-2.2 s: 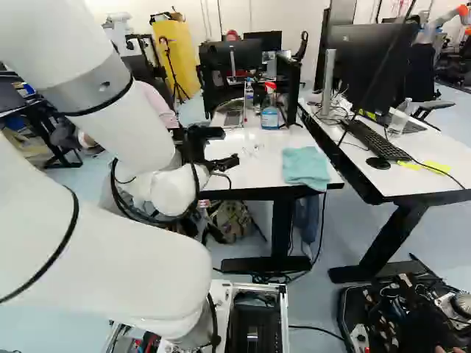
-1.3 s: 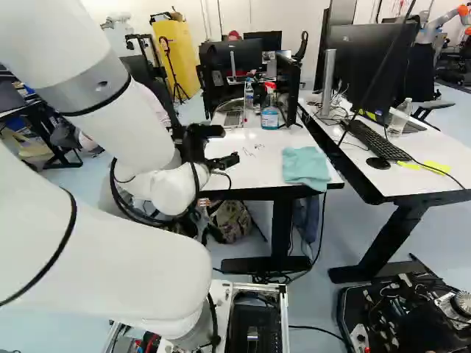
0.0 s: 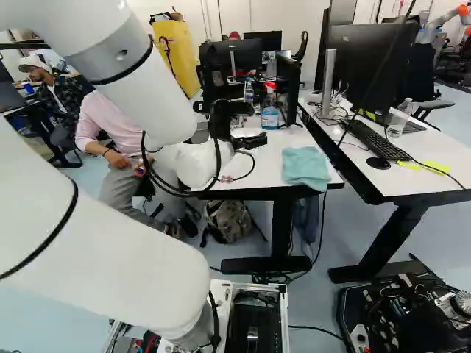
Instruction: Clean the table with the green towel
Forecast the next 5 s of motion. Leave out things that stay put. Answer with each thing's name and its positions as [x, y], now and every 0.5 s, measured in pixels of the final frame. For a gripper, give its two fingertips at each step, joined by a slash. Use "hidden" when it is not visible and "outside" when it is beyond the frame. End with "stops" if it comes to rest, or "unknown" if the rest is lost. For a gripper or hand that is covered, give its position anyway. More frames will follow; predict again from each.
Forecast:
robot's right gripper: [230, 138]/[267, 142] [243, 136]/[280, 141] [255, 136]/[293, 142] [268, 137]/[306, 145] [280, 142]/[318, 151] [284, 147]/[322, 158] [288, 153]/[326, 165] [290, 158]/[328, 172] [291, 160]/[329, 174] [303, 165]/[317, 170] [309, 167]/[311, 168]

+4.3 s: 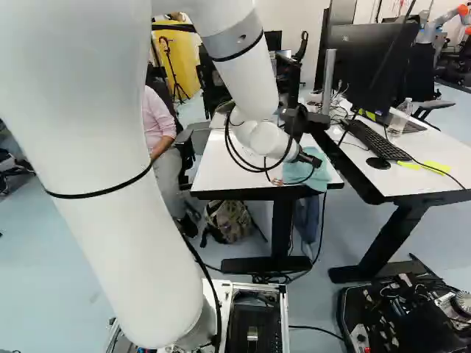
green towel: [305, 167] [304, 165] [303, 163] [302, 160] [296, 151] [288, 144] [283, 140] [280, 138] [277, 135] [276, 138] [277, 141]
robot's right gripper: [297, 162]/[323, 172] [309, 167]/[311, 168] [310, 163]/[312, 164] [306, 156]/[309, 157] [299, 146]/[302, 146] [290, 138]/[293, 139] [284, 138]/[286, 138] [279, 134]/[281, 134] [277, 130]/[279, 130] [277, 134]/[279, 134] [277, 139]/[279, 140]

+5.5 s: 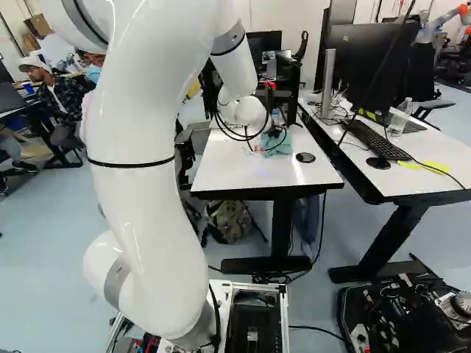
green towel: [277, 143] [277, 144] [273, 144] [269, 144] [262, 144] [254, 144] [250, 148] [252, 153] [259, 155] [267, 153] [271, 148]
robot's right gripper: [277, 141]/[279, 142] [276, 145]/[278, 145] [276, 147]/[278, 147] [269, 146]/[271, 147] [258, 145]/[260, 145] [248, 145]/[250, 145] [246, 150]/[248, 150] [250, 154]/[252, 154] [261, 154]/[263, 155] [270, 152]/[272, 152] [272, 147]/[274, 147]

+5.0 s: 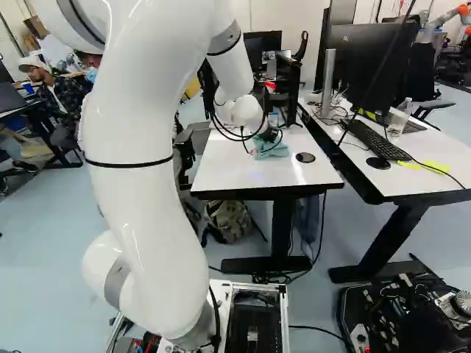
green towel: [271, 148] [266, 144] [258, 142] [253, 145] [249, 149] [251, 154] [257, 157] [265, 155] [268, 152] stops
robot's right gripper: [272, 147]/[274, 147] [267, 143]/[269, 144] [257, 143]/[259, 143] [248, 146]/[250, 146] [245, 151]/[247, 151] [247, 156]/[249, 156] [258, 157]/[260, 157] [267, 154]/[270, 154] [270, 150]/[272, 150] stops

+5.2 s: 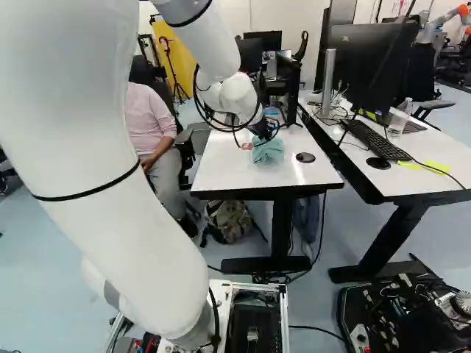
green towel: [268, 150] [274, 148] [281, 147] [285, 146] [284, 142] [282, 138] [280, 141] [278, 144] [277, 146] [277, 149] [276, 151]
robot's right gripper: [268, 146]/[270, 146] [273, 143]/[275, 143] [280, 143]/[282, 143] [287, 142]/[290, 143] [286, 136]/[289, 136] [282, 134]/[285, 135] [281, 136]/[283, 137] [278, 140]/[280, 140] [277, 142]/[280, 143] [276, 148]/[278, 148] [275, 152]/[277, 152]

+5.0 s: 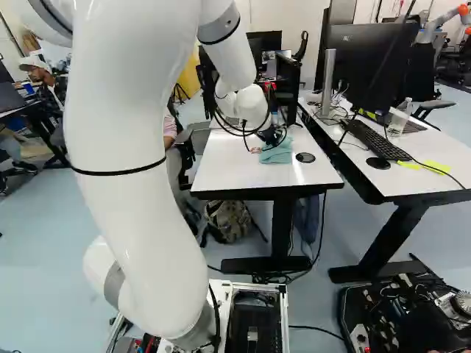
green towel: [276, 151] [275, 151] [275, 151] [274, 151] [265, 149] [256, 148] [248, 149] [250, 154] [257, 156] [264, 154] [268, 152]
robot's right gripper: [275, 152]/[277, 152] [275, 152]/[277, 152] [275, 153]/[277, 153] [273, 152]/[275, 153] [262, 150]/[264, 150] [252, 149]/[254, 149] [245, 151]/[247, 151] [247, 156]/[249, 156] [257, 157]/[259, 157] [267, 155]/[270, 155] [270, 150]/[272, 150]

